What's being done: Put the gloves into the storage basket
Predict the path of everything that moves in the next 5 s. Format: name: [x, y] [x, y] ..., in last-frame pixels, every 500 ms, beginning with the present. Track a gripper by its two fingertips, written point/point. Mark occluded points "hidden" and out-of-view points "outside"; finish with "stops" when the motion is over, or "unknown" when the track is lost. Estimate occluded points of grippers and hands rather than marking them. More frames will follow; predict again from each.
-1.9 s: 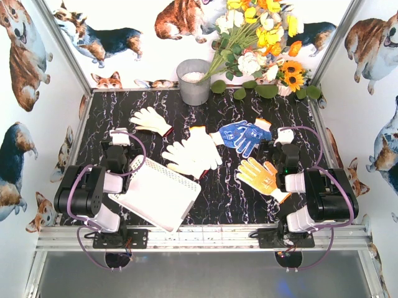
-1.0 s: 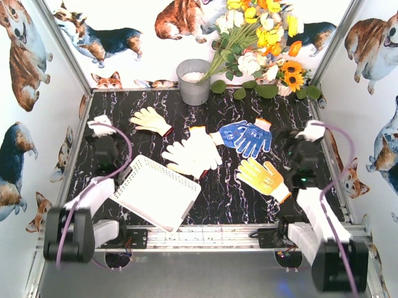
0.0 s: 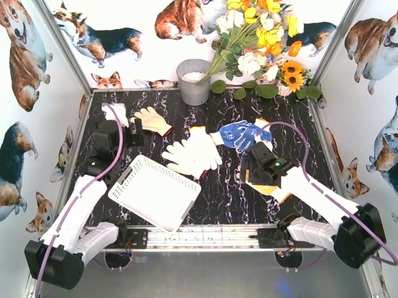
yellow-dotted work glove: [262, 179] [264, 180] [260, 182] [232, 189] [231, 189] [231, 189] [231, 189] [230, 189] [222, 192] [219, 194] [219, 195]
robot's left gripper: [118, 130]/[141, 130] [113, 127]/[137, 126] [115, 127]/[139, 126] [117, 127]/[141, 127] [160, 137]/[181, 142] [216, 164]/[233, 170] [228, 176]/[238, 179] [227, 182]/[232, 184] [218, 183]/[223, 185] [215, 187]/[221, 188] [216, 188]/[221, 189]
robot's right gripper: [243, 182]/[261, 183] [247, 182]/[261, 182] [245, 182]/[250, 183] [215, 186]/[225, 188] [242, 171]/[257, 177] [245, 189]/[255, 194] [247, 194]/[254, 197] [244, 197]/[246, 199] [238, 204]/[241, 205] [233, 204]/[238, 207] [227, 202]/[230, 203]

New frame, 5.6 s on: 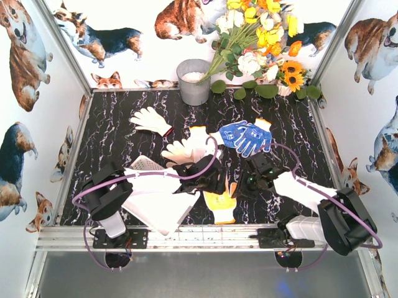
yellow-dotted work glove: [203, 148] [203, 148] [203, 148] [203, 148] [203, 148] [204, 141] [204, 134] [206, 146] [209, 164] [215, 161] [227, 152]
robot's left gripper: [214, 186]/[225, 189] [193, 144]/[209, 146] [186, 129]/[199, 129] [190, 129]/[198, 129] [195, 129]/[199, 130] [203, 129]/[203, 129] [208, 119]/[208, 119] [214, 142]/[214, 142] [214, 151]/[214, 151] [202, 140]/[212, 153] [209, 140]/[225, 156]
robot's right gripper: [233, 198]/[237, 200] [242, 173]/[254, 177] [245, 171]/[256, 177] [244, 168]/[254, 174] [246, 166]/[255, 172] [246, 166]/[256, 172] [236, 150]/[248, 154] [216, 148]/[229, 145] [216, 157]/[223, 156] [225, 162]/[225, 162] [235, 142]/[235, 142]

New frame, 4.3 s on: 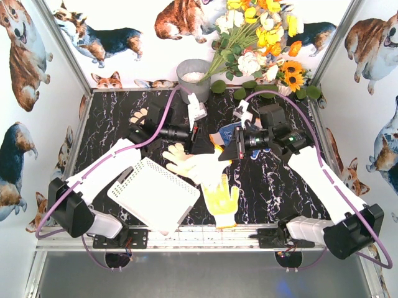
yellow-dotted work glove: [209, 166] [222, 156] [227, 152] [227, 151] [226, 151] [219, 159] [217, 163] [218, 165] [225, 160] [229, 145] [226, 150]
robot's left gripper: [215, 150]/[215, 151] [199, 137]/[214, 152] [219, 136]/[235, 153] [233, 142]/[237, 146] [226, 142]/[226, 142] [218, 150]/[218, 150] [223, 152]/[223, 152] [224, 159]/[224, 159] [222, 151]/[225, 162] [196, 135]/[210, 151] [185, 143]/[202, 153]
robot's right gripper: [219, 159]/[219, 159] [229, 152]/[229, 152] [237, 138]/[237, 138] [238, 136]/[238, 136] [237, 128]/[248, 136] [226, 153]/[238, 137] [230, 165]/[237, 141] [227, 163]/[235, 142] [227, 151]/[227, 151] [232, 129]/[232, 129] [224, 163]/[225, 163]

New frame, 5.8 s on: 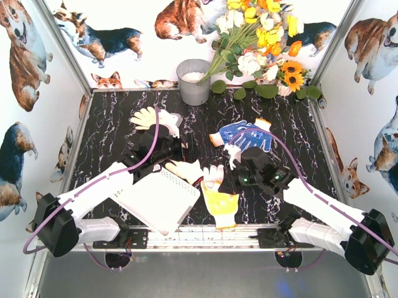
yellow-dotted work glove: [221, 199] [221, 200] [221, 200] [221, 201] [221, 201] [232, 195] stops
yellow-dotted work glove: [218, 184] [219, 190] [220, 194] [221, 198] [221, 199] [232, 192] stops
robot's left gripper: [184, 147]/[202, 151] [188, 149]/[205, 152] [202, 158]/[215, 162] [209, 167]/[219, 170] [209, 167]/[219, 170] [210, 166]/[220, 169] [211, 169]/[219, 171] [212, 169]/[219, 171] [214, 170]/[219, 171] [218, 171]/[218, 171] [218, 170]/[218, 170]
robot's right gripper: [219, 191]/[219, 190] [219, 207]/[229, 202] [232, 189]/[245, 191] [239, 197]/[245, 199] [237, 199]/[239, 199] [249, 190]/[249, 190] [245, 192]/[250, 194] [245, 198]/[249, 200] [245, 201]/[249, 203] [245, 200]/[246, 200] [247, 200]/[247, 200]

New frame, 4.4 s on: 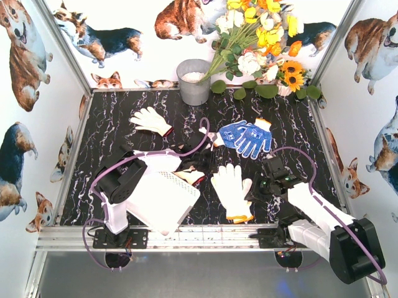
robot's left gripper: [217, 171]/[218, 171] [218, 170]/[218, 170] [217, 171]/[217, 171] [217, 174]/[217, 174] [218, 174]/[218, 174] [219, 177]/[219, 177] [220, 182]/[220, 182] [217, 185]/[217, 185] stops
robot's right gripper: [245, 200]/[246, 201] [246, 200]/[246, 200] [248, 196]/[248, 196] [250, 196]/[250, 196] [251, 193]/[251, 193] [254, 196]/[254, 196] [254, 195]/[254, 195] [250, 195]/[260, 197] [254, 206]/[264, 211] [255, 213]/[261, 216] [256, 215]/[259, 216]

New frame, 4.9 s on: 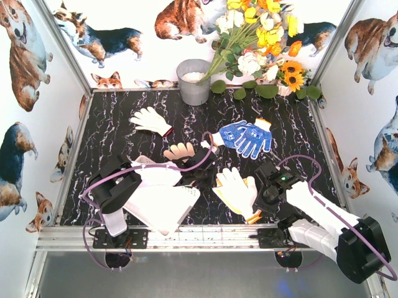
robot's left gripper: [217, 185]/[217, 185] [217, 185]/[217, 185] [217, 185]/[217, 185] [216, 185]/[216, 185] [212, 185]/[212, 185] [206, 188]/[212, 190] [216, 180]/[221, 182] [226, 191]/[227, 192] [223, 195]/[224, 196] stops
robot's right gripper: [255, 214]/[259, 216] [259, 216]/[259, 216] [263, 217]/[263, 217] [262, 217]/[262, 217] [260, 217]/[260, 217] [256, 212]/[263, 214] [251, 193]/[259, 195] [244, 186]/[249, 187] [245, 185]/[246, 185] [243, 182]/[243, 182] [242, 185]/[242, 185]

